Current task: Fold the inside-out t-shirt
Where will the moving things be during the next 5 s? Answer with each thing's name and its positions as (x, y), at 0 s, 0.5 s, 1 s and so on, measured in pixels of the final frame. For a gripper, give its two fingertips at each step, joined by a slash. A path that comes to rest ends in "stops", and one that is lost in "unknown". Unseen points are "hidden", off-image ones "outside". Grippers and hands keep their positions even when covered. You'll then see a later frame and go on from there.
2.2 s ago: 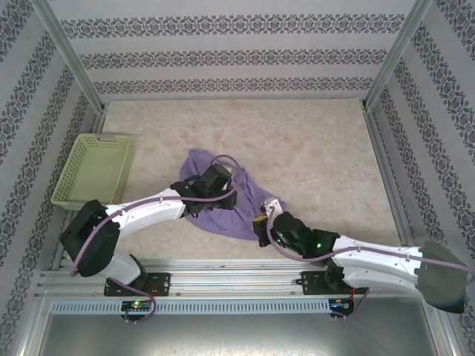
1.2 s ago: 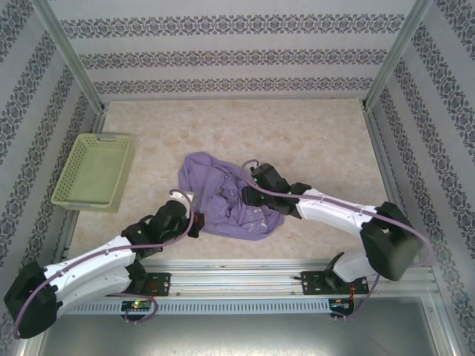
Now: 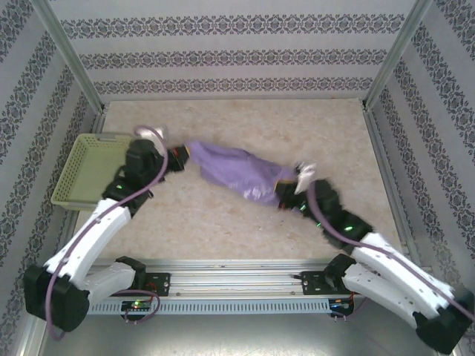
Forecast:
purple t-shirt: (243, 174) (248, 195) (247, 195) stops
robot's left gripper: (186, 147)/(186, 147) (178, 205)/(185, 203) (217, 203)/(230, 204) (238, 198)/(252, 197) (241, 199)/(246, 199) (232, 208)/(232, 208) (224, 205)/(224, 205) (214, 215)/(214, 215) stops
robot's right gripper: (277, 181)/(277, 181) (259, 219)/(268, 218) (271, 195)/(287, 196) (268, 199)/(283, 200) (263, 196)/(276, 197) (256, 191)/(266, 191) (241, 181)/(241, 181) (232, 187)/(240, 186) (240, 201)/(249, 199) (247, 188)/(247, 188) (240, 203)/(250, 198)

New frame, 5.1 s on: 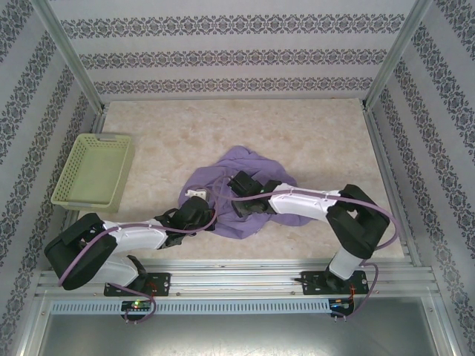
robot's left gripper: (214, 214)/(214, 214) (214, 214)/(214, 214) (206, 206)/(206, 206) (227, 201)/(239, 205) (238, 212)/(246, 216) (243, 215)/(243, 215) (239, 226)/(239, 226) (234, 228)/(234, 228) (190, 193)/(190, 193) (194, 193)/(194, 193) (219, 201)/(219, 201)
robot's right gripper: (240, 206)/(251, 200) (251, 196)/(252, 196) (250, 183)/(250, 183) (249, 183)/(249, 183) (246, 183)/(246, 183) (249, 181)/(251, 181) (248, 189)/(255, 188) (255, 179)/(256, 179) (284, 172)/(284, 172) (300, 184)/(300, 184) (284, 199)/(295, 199)

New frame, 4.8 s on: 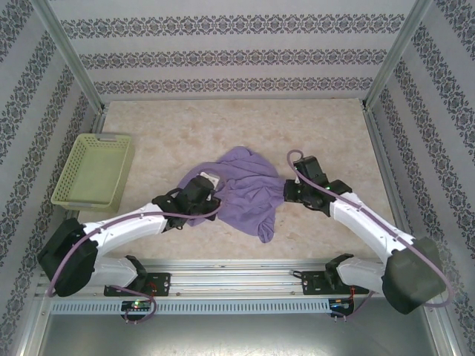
robot's left gripper: (215, 201)/(215, 201) (220, 195)/(220, 195) (218, 195)/(218, 195) (214, 193)/(214, 193) (203, 192)/(203, 192) (216, 197)/(216, 197) (222, 187)/(222, 187) (221, 187)/(221, 187) (214, 182)/(214, 182) (213, 182)/(214, 182) (247, 195)/(259, 209)
robot's right gripper: (288, 190)/(291, 190) (277, 204)/(289, 201) (271, 210)/(284, 205) (282, 198)/(283, 198) (306, 192)/(306, 192) (299, 198)/(309, 201) (288, 217)/(299, 221) (288, 217)/(298, 221) (296, 211)/(296, 211) (295, 204)/(295, 204) (273, 193)/(273, 193)

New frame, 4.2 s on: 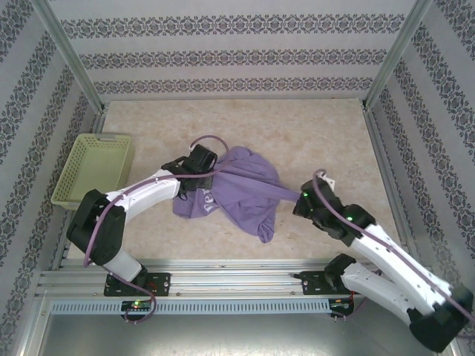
robot's left gripper: (201, 176)/(201, 176) (225, 189)/(236, 195) (252, 198)/(261, 208) (265, 195)/(265, 195) (282, 200)/(282, 200) (281, 196)/(281, 196) (280, 197)/(280, 197) (272, 195)/(282, 203) (245, 191)/(258, 198) (237, 194)/(242, 196) (203, 174)/(222, 179)
robot's right gripper: (303, 201)/(303, 201) (283, 204)/(283, 204) (273, 193)/(273, 193) (290, 195)/(290, 195) (304, 202)/(312, 204) (286, 212)/(296, 216) (285, 201)/(290, 204) (301, 201)/(301, 201) (313, 214)/(313, 214) (309, 191)/(309, 191) (335, 183)/(335, 183)

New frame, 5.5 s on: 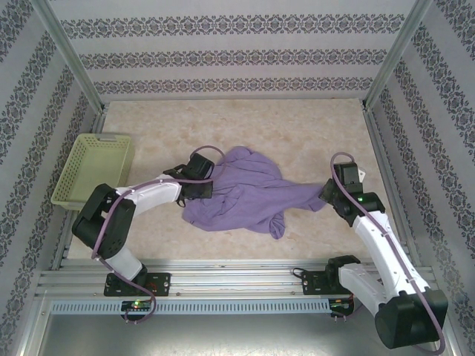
purple t-shirt: (246, 194) (242, 170) (250, 191) (250, 192) (251, 191) (252, 193) (245, 202) stops
robot's left gripper: (203, 189)/(204, 189) (170, 135)/(170, 135) (229, 195)/(246, 203) (200, 193)/(216, 195) (218, 191)/(219, 191) (218, 164)/(218, 164) (208, 190)/(208, 190) (215, 197)/(215, 197) (201, 193)/(204, 194) (209, 195)/(221, 200) (200, 192)/(210, 195)
robot's right gripper: (334, 191)/(334, 191) (332, 158)/(332, 158) (316, 174)/(333, 182) (244, 203)/(264, 202) (252, 201)/(253, 201) (275, 191)/(275, 191) (265, 186)/(272, 184) (243, 205)/(257, 200) (233, 218)/(243, 214) (233, 218)/(244, 214) (218, 208)/(229, 204)

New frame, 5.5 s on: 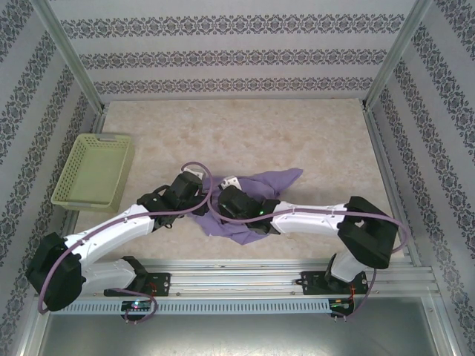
robot's left gripper: (196, 196)/(207, 198) (208, 201)/(225, 208) (224, 203)/(232, 207) (224, 202)/(228, 204) (226, 204)/(229, 205) (233, 205)/(235, 206) (240, 205)/(242, 206) (241, 206)/(243, 207) (243, 209)/(245, 210) (241, 209)/(244, 210) (233, 206)/(237, 207)
robot's right gripper: (223, 203)/(223, 203) (244, 193)/(244, 193) (249, 187)/(251, 187) (248, 197)/(257, 196) (242, 199)/(242, 199) (281, 188)/(281, 188) (281, 190)/(290, 190) (270, 204)/(279, 203) (269, 195)/(278, 195) (269, 193)/(269, 193) (288, 185)/(288, 185)

